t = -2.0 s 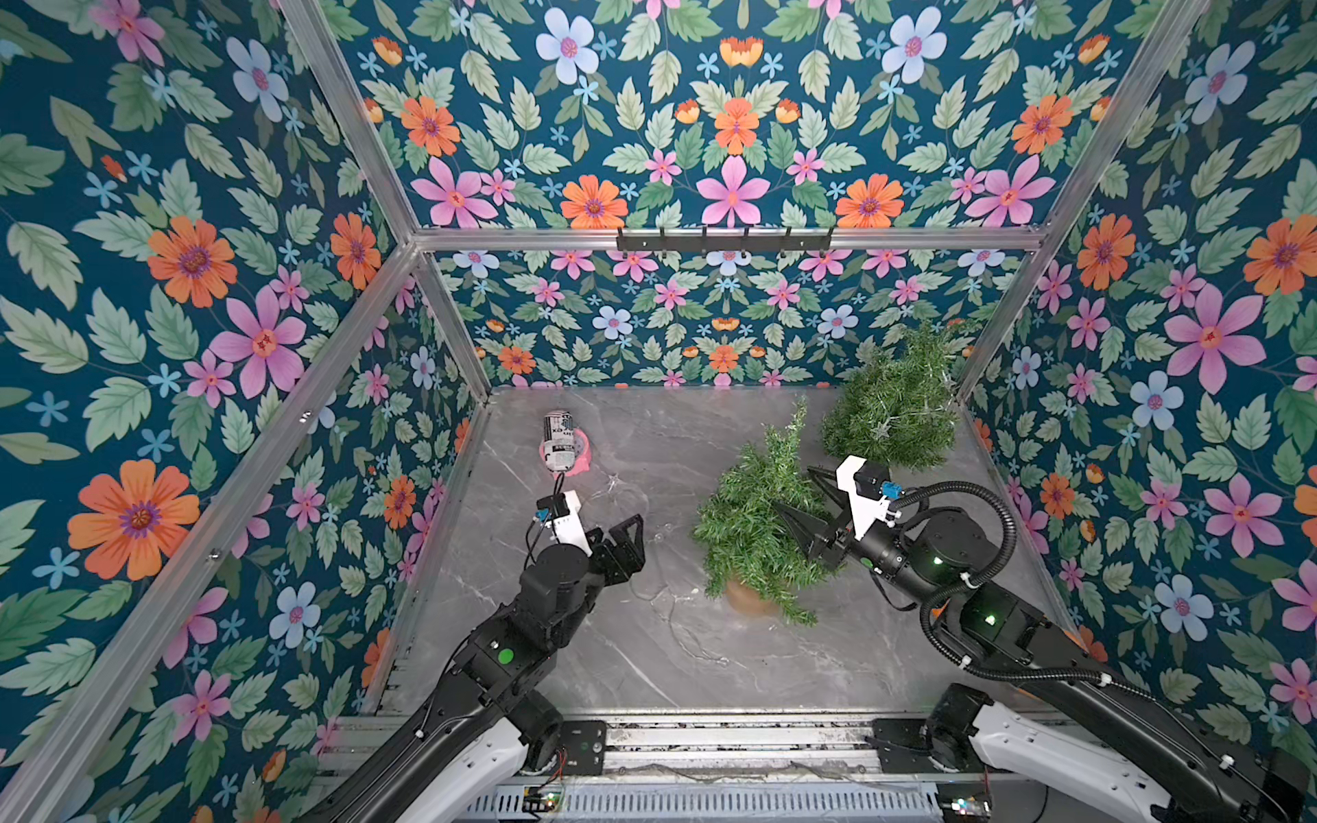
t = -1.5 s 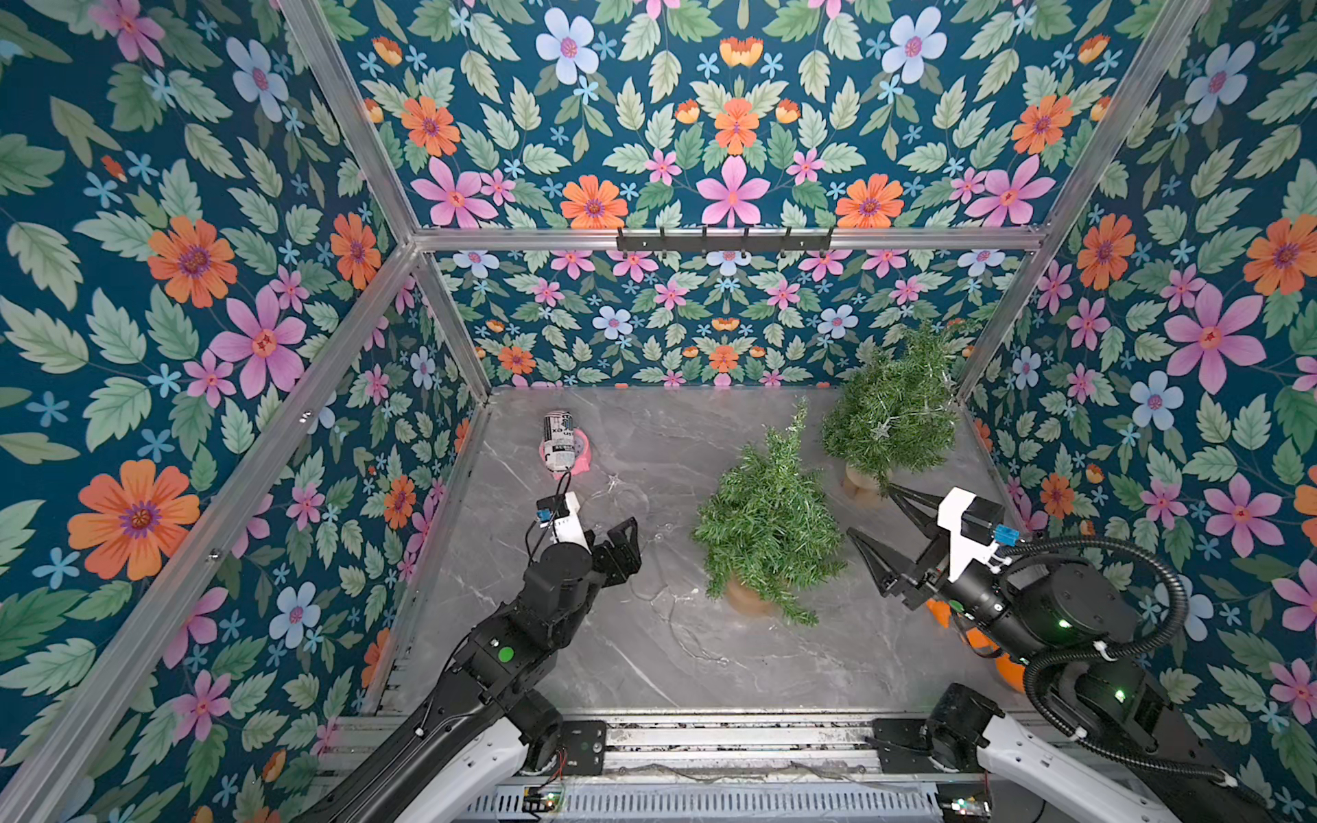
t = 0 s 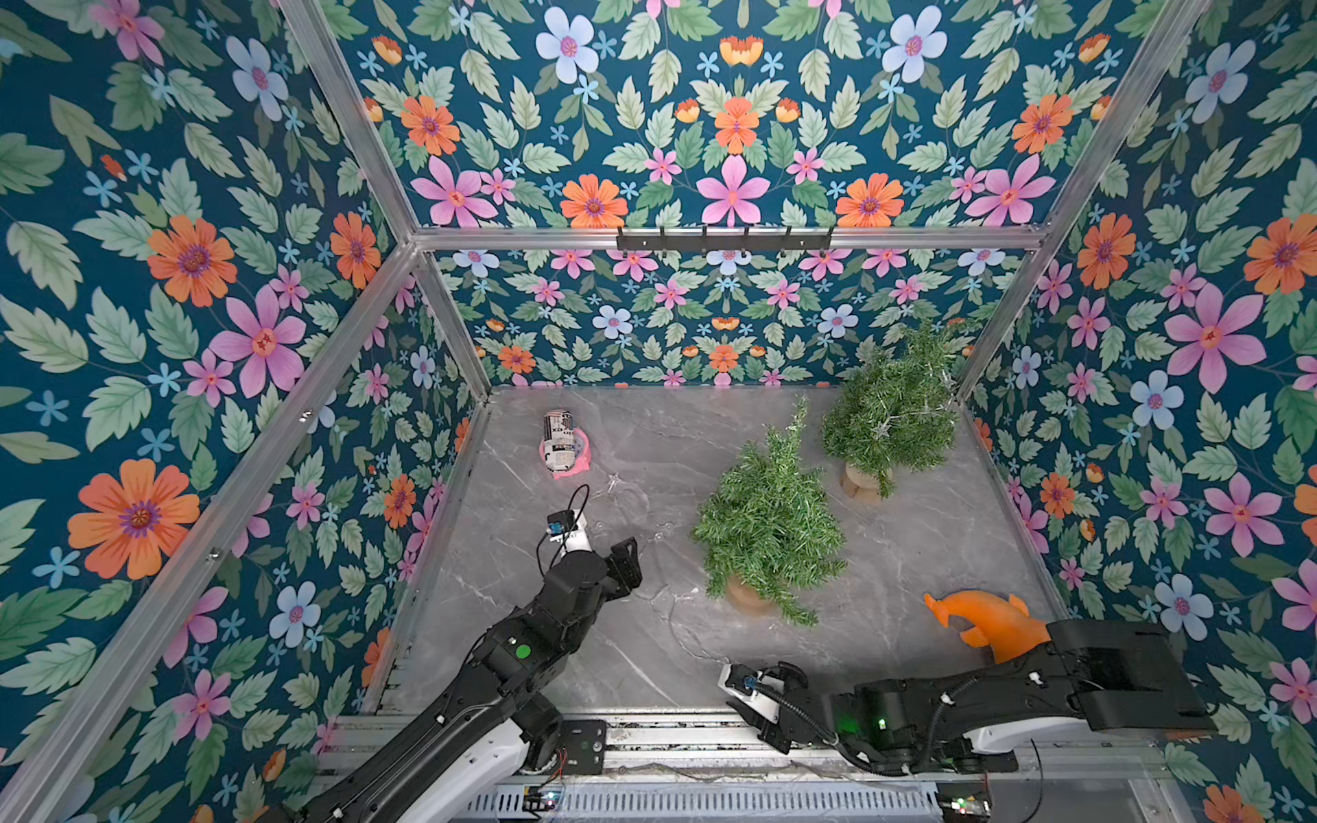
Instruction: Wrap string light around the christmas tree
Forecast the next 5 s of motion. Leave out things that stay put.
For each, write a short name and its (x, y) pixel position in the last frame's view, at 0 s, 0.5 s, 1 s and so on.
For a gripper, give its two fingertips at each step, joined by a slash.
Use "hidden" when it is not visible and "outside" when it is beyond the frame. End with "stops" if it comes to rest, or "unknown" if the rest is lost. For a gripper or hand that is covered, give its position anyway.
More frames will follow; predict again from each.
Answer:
clear star string light: (650, 551) (650, 551) (650, 551) (650, 551) (650, 551) (651, 548) (652, 544) (652, 542) (654, 539) (656, 529) (640, 515)
robot's left gripper: (597, 554)/(635, 543) (596, 562)/(633, 550) (596, 563)/(632, 551) (593, 554)/(631, 543) (577, 520)/(622, 516) (576, 513)/(622, 524) (584, 526)/(629, 548) (600, 533)/(643, 555) (615, 521)/(640, 528) (604, 451)/(605, 452) (596, 404)/(598, 404)
robot's right gripper: (731, 705)/(738, 683) (720, 680)/(733, 656) (716, 673)/(727, 655) (711, 663)/(714, 657) (680, 612)/(685, 603) (669, 554)/(674, 544) (659, 512)/(665, 502) (651, 495)/(657, 485) (663, 493)/(670, 483) (702, 505)/(709, 495) (706, 548)/(712, 538)

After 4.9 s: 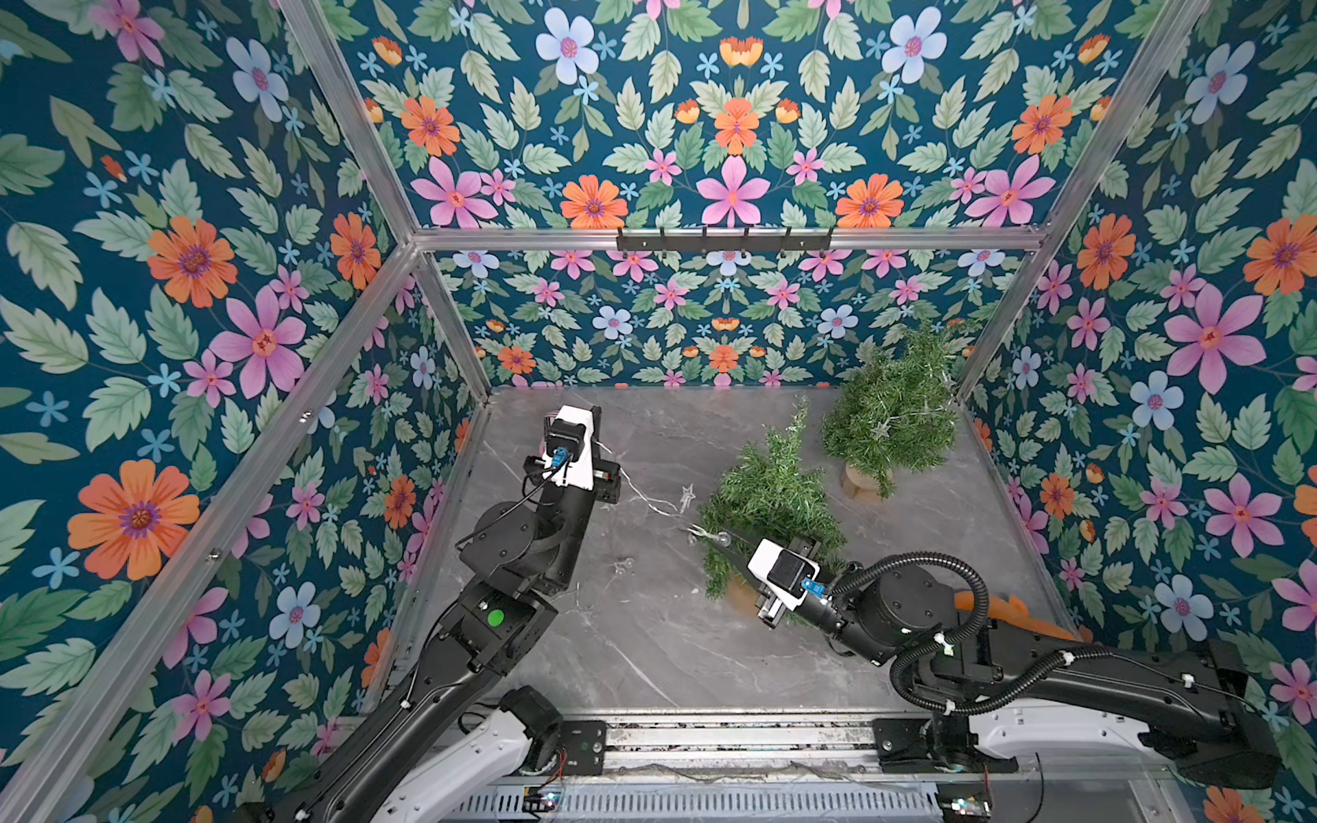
clear star string light: (646, 514) (615, 518) (584, 522) (575, 528) (572, 535) (572, 538) (577, 535) (584, 532) (595, 521) (586, 474) (617, 481)
robot's left gripper: (598, 409)/(600, 410) (578, 389)/(580, 389) (524, 347)/(526, 347) (519, 349)/(521, 350) (526, 354)/(528, 355) (535, 355)/(537, 356) (537, 357)/(539, 357) (544, 363)/(546, 363) (536, 328)/(538, 328) (467, 298)/(469, 298) (546, 312)/(548, 312)
robot's right gripper: (711, 540)/(717, 529) (673, 585)/(693, 537) (639, 550)/(674, 492) (650, 442)/(685, 401) (610, 486)/(630, 444) (587, 540)/(597, 499) (563, 537)/(571, 512) (586, 520)/(587, 518) (607, 529)/(607, 527) (612, 447)/(614, 445) (605, 437)/(606, 435)

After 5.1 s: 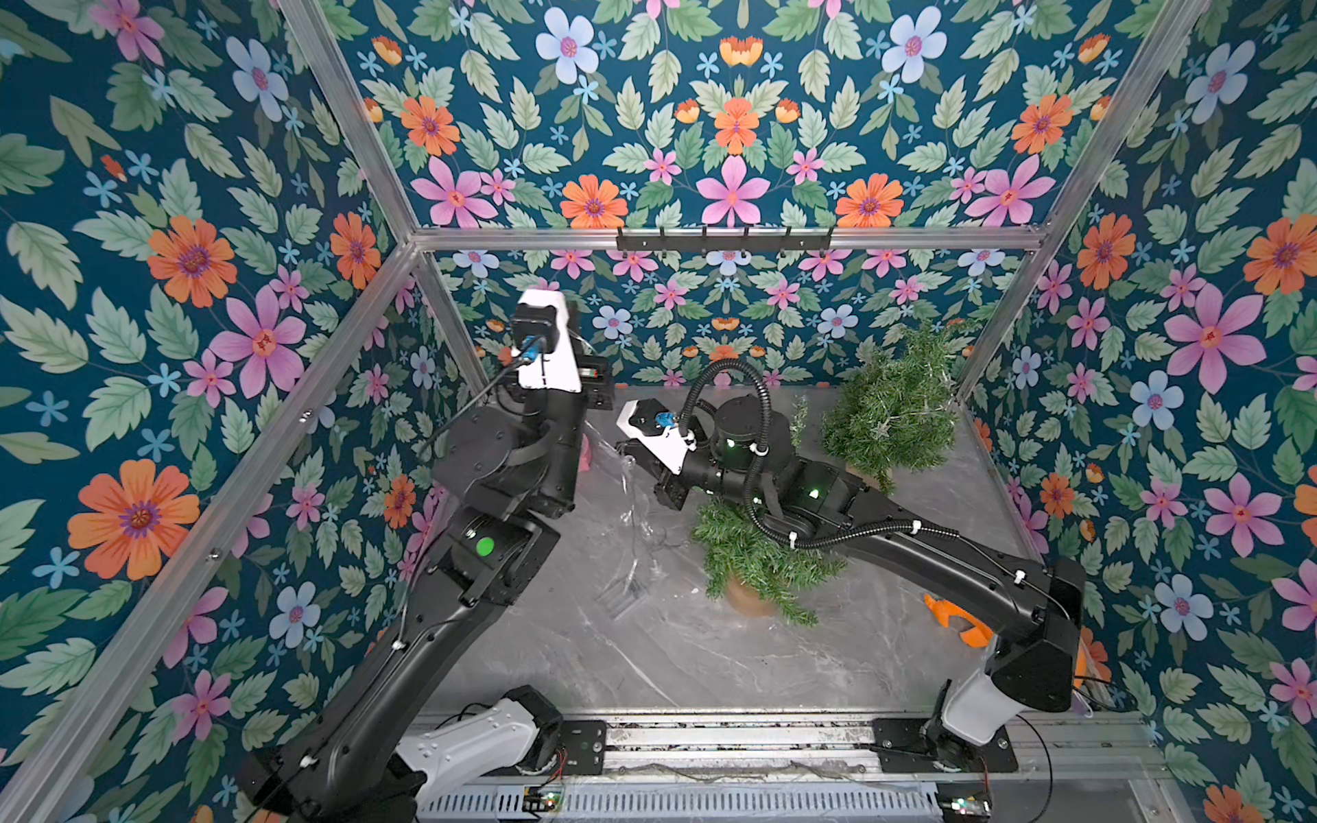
clear star string light: (626, 486) (638, 436) (626, 427) (613, 418) (630, 426) (638, 430) (648, 422) (659, 414) (656, 401) (626, 387) (617, 383)
robot's left gripper: (574, 306)/(576, 306) (533, 311)/(535, 311) (512, 344)/(513, 345) (505, 344)/(506, 345) (548, 374)/(576, 378) (525, 418)/(585, 438) (502, 473)/(565, 467) (543, 452)/(577, 452) (650, 444)/(663, 451) (656, 429)/(677, 436) (630, 429)/(658, 432)
robot's right gripper: (617, 448)/(618, 446) (659, 391)/(660, 390) (631, 354)/(633, 352) (648, 278)/(650, 277) (661, 270)/(662, 269) (662, 265)/(663, 264) (668, 247)/(670, 245) (672, 245)/(674, 243) (646, 256)/(648, 254) (619, 266)/(621, 264) (607, 277)/(609, 275)

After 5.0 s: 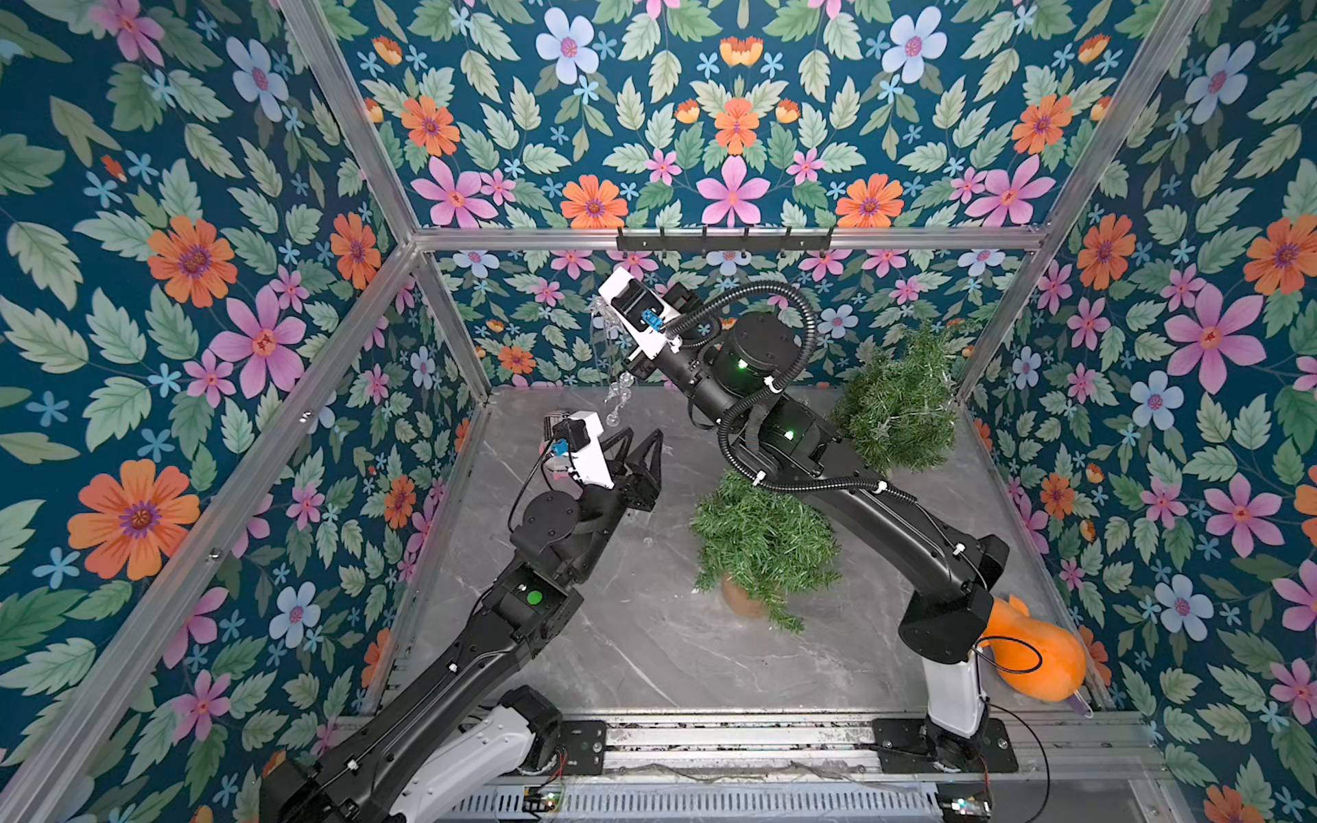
clear star string light: (617, 383) (614, 389) (619, 405) (640, 422) (658, 394) (683, 374) (745, 382) (789, 403) (811, 445) (824, 465) (830, 463)
robot's left gripper: (630, 429)/(658, 432) (621, 427)/(653, 430) (651, 432)/(653, 433) (638, 426)/(639, 426) (631, 391)/(633, 391) (650, 344)/(652, 345) (700, 355)/(702, 356) (741, 382)/(743, 383) (762, 432)/(762, 433) (805, 462)/(814, 494) (755, 422)/(791, 478)
robot's right gripper: (607, 277)/(609, 275) (604, 291)/(605, 289) (613, 266)/(614, 264) (653, 269)/(655, 268) (698, 241)/(700, 239) (766, 229)/(768, 228) (846, 260)/(849, 259) (886, 298)/(888, 296) (904, 365)/(907, 364) (915, 376)/(917, 375) (951, 345)/(953, 345)

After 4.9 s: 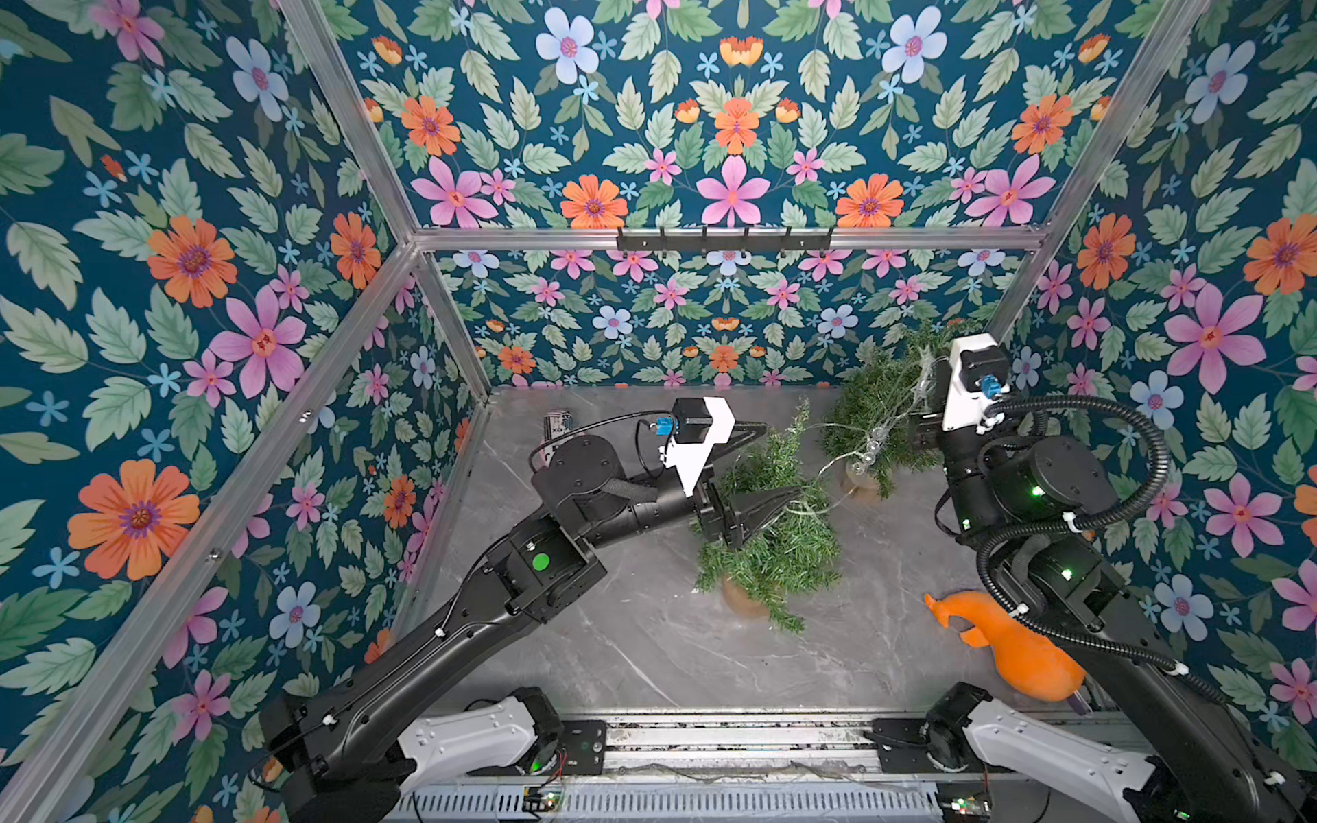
clear star string light: (833, 465) (817, 455) (808, 451) (803, 444) (803, 444) (793, 450) (776, 460) (777, 469) (794, 472) (807, 483) (806, 502)
robot's left gripper: (767, 428)/(799, 487) (674, 341)/(727, 363) (729, 347)/(761, 371) (764, 372)/(785, 401) (775, 391)/(794, 414) (747, 372)/(748, 373) (693, 383)/(694, 383) (694, 439)/(695, 440) (802, 512)/(802, 513) (832, 501)/(833, 502) (776, 471)/(809, 516)
robot's right gripper: (939, 353)/(941, 352) (912, 316)/(914, 315) (876, 306)/(878, 305) (859, 302)/(861, 301) (851, 305)/(853, 305) (850, 324)/(852, 323) (823, 336)/(824, 335) (796, 352)/(798, 351) (815, 375)/(817, 374) (847, 392)/(848, 391) (871, 455)/(873, 454)

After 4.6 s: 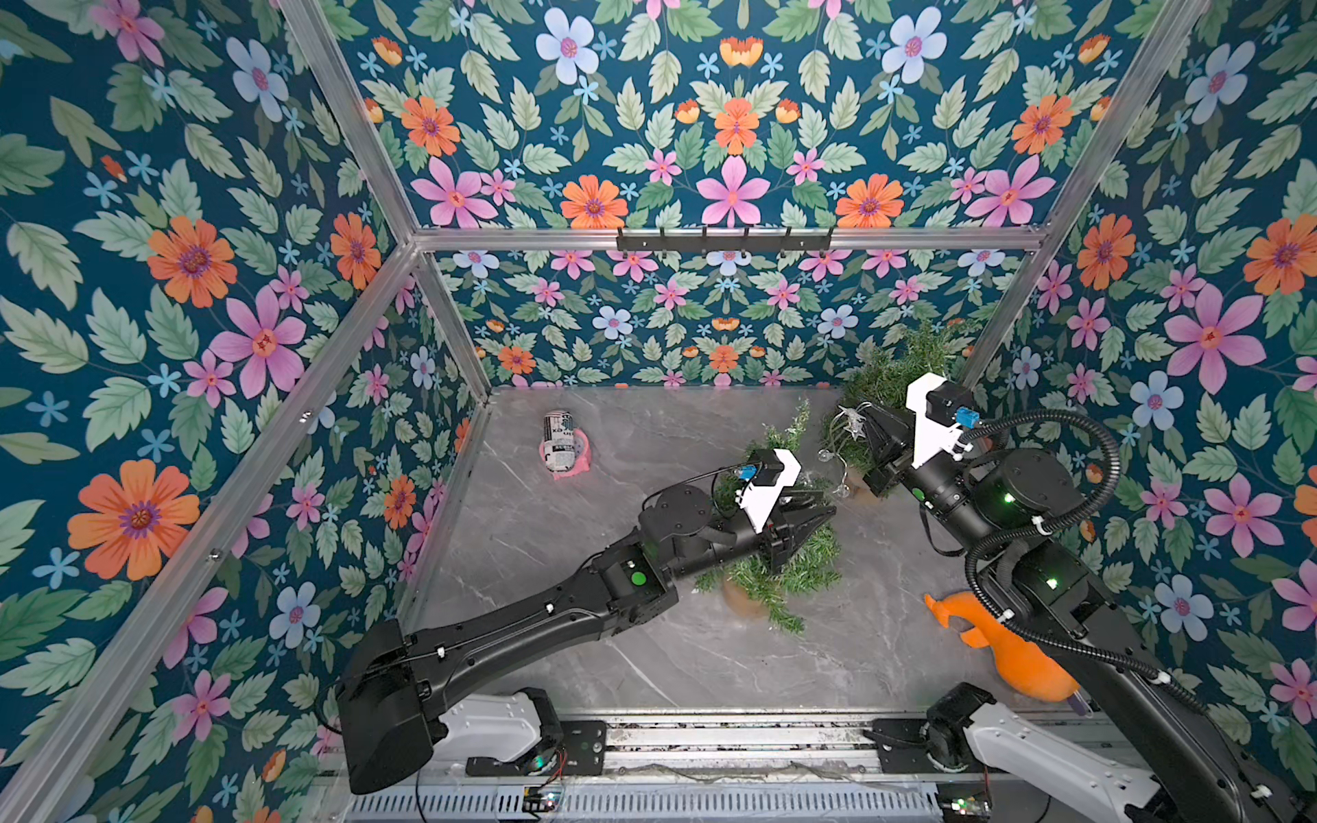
clear star string light: (809, 486) (805, 506) (801, 526) (792, 531) (778, 541) (776, 541) (772, 530) (776, 519) stops
robot's left gripper: (823, 492)/(835, 509) (765, 468)/(800, 512) (746, 464)/(785, 501) (732, 465)/(771, 495) (752, 481)/(782, 514) (760, 499)/(784, 530) (761, 507)/(762, 509) (740, 472)/(741, 473) (734, 458)/(735, 458) (706, 447)/(751, 469) (668, 448)/(725, 490)
robot's right gripper: (854, 401)/(856, 400) (871, 468)/(873, 467) (851, 528)/(852, 527) (799, 549)/(800, 547) (782, 535)/(783, 533) (774, 511)/(775, 507) (783, 509)/(792, 496) (794, 521)/(818, 489) (825, 508)/(857, 484) (822, 527)/(852, 506) (822, 528)/(853, 509)

